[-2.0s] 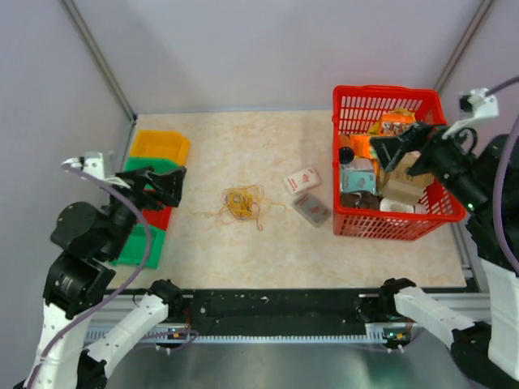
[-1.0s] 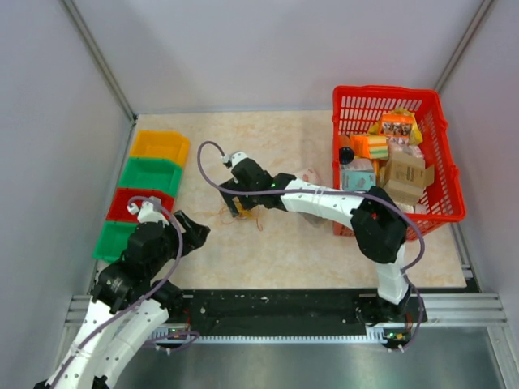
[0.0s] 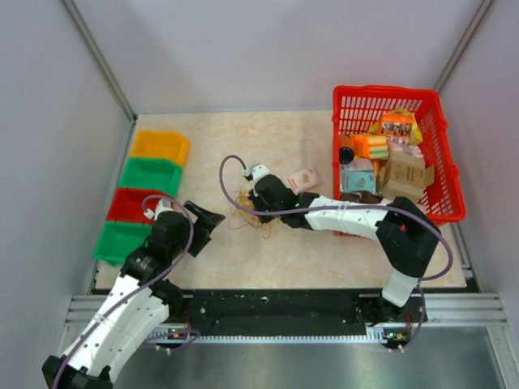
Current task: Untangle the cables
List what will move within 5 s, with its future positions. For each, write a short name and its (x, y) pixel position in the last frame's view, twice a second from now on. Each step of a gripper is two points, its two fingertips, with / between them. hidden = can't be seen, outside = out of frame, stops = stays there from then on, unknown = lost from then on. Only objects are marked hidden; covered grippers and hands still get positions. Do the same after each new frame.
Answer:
tangled cable bundle: (250, 210) (253, 213) (252, 211) (253, 211) (255, 211) (256, 211) (265, 214) (274, 217) (280, 223) (287, 231) (292, 238)
thin pink cable: (243, 215) (246, 216) (246, 215) (247, 215) (247, 216) (247, 217) (201, 219) (153, 222) (156, 219) (204, 216) (222, 214)
thin yellow cable: (249, 208) (252, 211) (251, 210) (252, 209) (254, 210) (255, 210) (264, 212) (273, 215) (280, 221) (286, 229) (291, 236)
robot's left gripper: (209, 237)/(222, 217) (221, 227)/(230, 210) (233, 224)/(238, 214) (225, 223)/(232, 214) (228, 229)/(237, 222) (231, 225)/(232, 225) (222, 220)/(222, 220) (113, 189)/(113, 189) (136, 158)/(136, 158) (190, 189)/(190, 189) (199, 179)/(199, 179)
robot's right gripper: (255, 212)/(256, 212) (256, 218)/(257, 217) (255, 217)/(256, 216) (258, 215)/(259, 214) (259, 218)/(260, 217) (260, 215)/(261, 214) (272, 206)/(273, 206) (284, 212)/(285, 212) (279, 226)/(280, 226) (289, 234)/(290, 233) (298, 240)/(299, 240)

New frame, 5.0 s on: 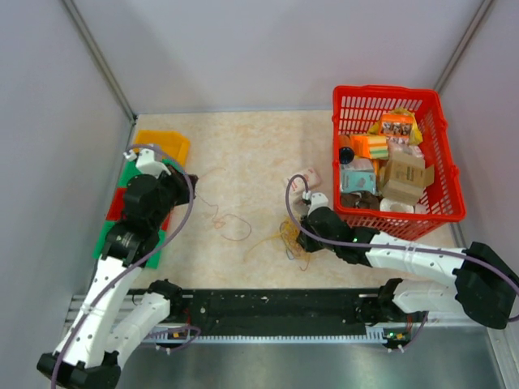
thin pink cable: (221, 213) (231, 232) (232, 232) (231, 231) (230, 230) (231, 225) (231, 219) (225, 193) (216, 186) stops
robot's left gripper: (197, 177)/(197, 177) (228, 217)/(228, 217) (218, 221)/(233, 218) (211, 235)/(235, 225) (223, 238)/(240, 227) (225, 234)/(234, 228) (227, 232)/(227, 232) (195, 179)/(195, 179) (191, 148)/(191, 148) (208, 183)/(208, 183) (206, 194)/(214, 191)

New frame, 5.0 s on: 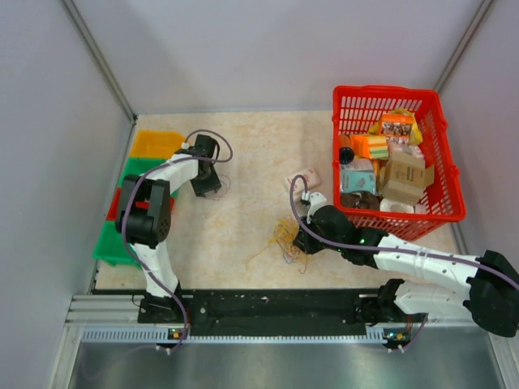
thin pink cable: (214, 186) (212, 189) (212, 189) (212, 195) (210, 189) (196, 168) (164, 113) (148, 92) (148, 49) (141, 52) (135, 54)
robot's left gripper: (205, 196)/(215, 192) (198, 203)/(214, 194) (197, 208)/(212, 198) (207, 207)/(207, 207) (203, 185)/(203, 185) (172, 141)/(172, 141) (143, 83)/(143, 83) (125, 68)/(125, 68) (115, 29)/(115, 29) (102, 13)/(102, 13) (115, 43)/(115, 43)

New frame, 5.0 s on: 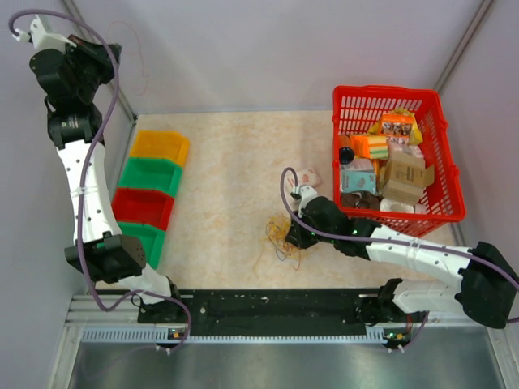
thin pink cable: (135, 54) (147, 93) (158, 121) (168, 141) (178, 161) (169, 147) (145, 105) (142, 104) (154, 126) (159, 140) (159, 144)
robot's left gripper: (116, 46)/(116, 46) (131, 92)/(131, 92) (112, 56)/(112, 56) (138, 99)/(138, 99) (164, 148)/(164, 148) (131, 85)/(131, 85) (112, 67)/(112, 67) (123, 89)/(123, 89) (136, 130)/(136, 130) (146, 143)/(146, 143) (146, 152)/(147, 151)

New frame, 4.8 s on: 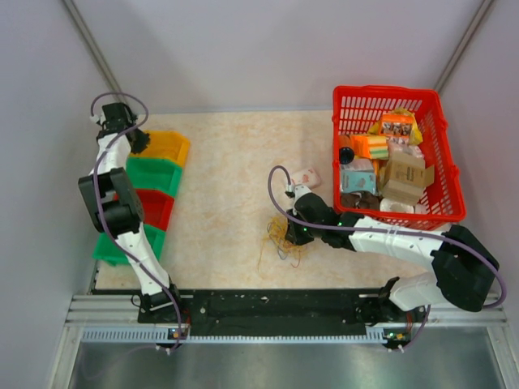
robot's left gripper: (146, 146)/(147, 144) (142, 155)/(153, 140) (165, 134)/(178, 124) (170, 138)/(175, 133) (171, 134)/(174, 132) (171, 132)/(171, 132) (160, 137)/(160, 137) (150, 149)/(158, 141) (229, 202)/(241, 198) (255, 227)/(265, 232) (263, 227)/(263, 227)
robot's right gripper: (287, 237)/(288, 237) (286, 237)/(288, 237) (286, 236)/(288, 236) (287, 236)/(288, 235) (287, 236)/(288, 236) (287, 236)/(288, 236) (287, 236)/(288, 236) (287, 236)/(288, 236) (283, 234)/(284, 234) (276, 232)/(276, 232) (276, 233)/(277, 232)

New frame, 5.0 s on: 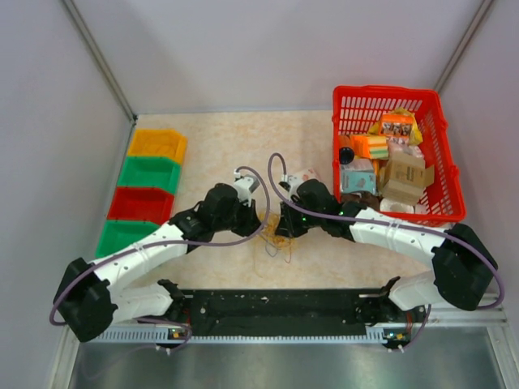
tangled cable bundle: (274, 232) (259, 233) (244, 235) (261, 239) (267, 239) (273, 238) (279, 250) stops
thin yellow cable: (272, 228) (257, 220) (242, 213) (219, 166) (181, 159) (145, 155) (214, 174) (200, 172) (202, 188) (200, 197) (198, 194)
robot's left gripper: (262, 226)/(262, 226) (242, 195)/(242, 195) (240, 179)/(240, 179) (205, 125)/(205, 125) (100, 58)/(100, 58) (131, 63)/(131, 63) (221, 131)/(221, 131) (184, 96)/(184, 96) (207, 160)/(207, 160) (202, 188)/(208, 186) (199, 195)/(217, 188)
robot's right gripper: (276, 232)/(277, 232) (278, 233)/(296, 226) (248, 234)/(263, 222) (261, 224)/(264, 224) (281, 231)/(290, 232) (290, 232)/(291, 232) (295, 241)/(296, 241) stops

